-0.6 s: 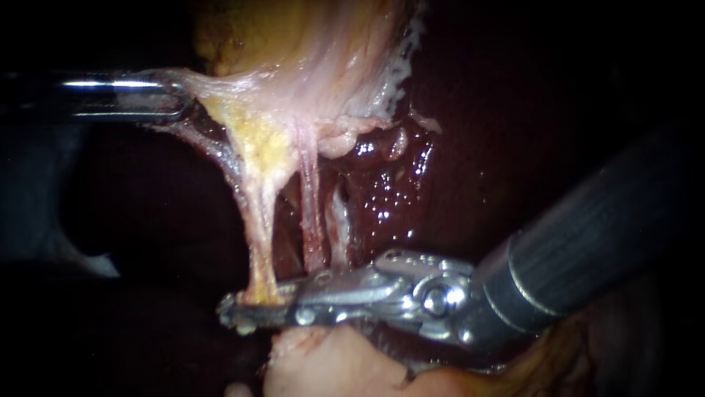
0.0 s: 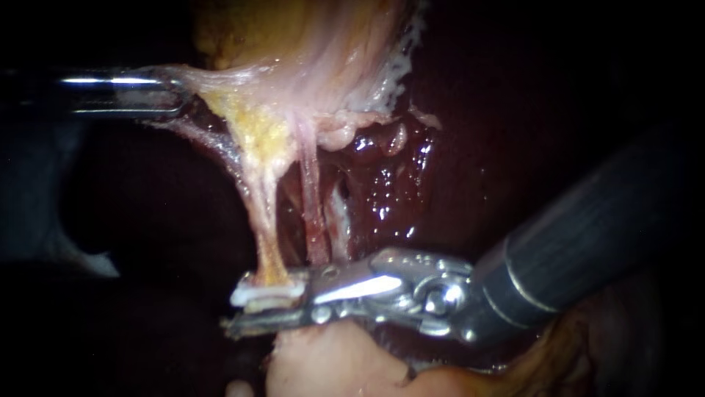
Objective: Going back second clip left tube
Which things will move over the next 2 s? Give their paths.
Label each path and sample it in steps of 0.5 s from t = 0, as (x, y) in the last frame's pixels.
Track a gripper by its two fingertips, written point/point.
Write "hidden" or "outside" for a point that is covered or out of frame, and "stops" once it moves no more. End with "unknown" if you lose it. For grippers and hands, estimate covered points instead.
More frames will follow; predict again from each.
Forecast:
white surgical clip: (268, 293) (270, 270) (270, 270) (272, 270) (284, 270)
gallbladder with two tubes: (295, 92) (295, 89) (295, 89) (298, 90) (313, 90)
left gripper: (187, 89)/(185, 105) (186, 88)/(184, 104) (186, 88)/(184, 104) (192, 90)/(189, 105) (219, 98)/(217, 114)
right gripper: (243, 279)/(225, 328) (290, 242)/(267, 300) (349, 225)/(345, 293) (421, 201)/(421, 273) (424, 200)/(424, 272)

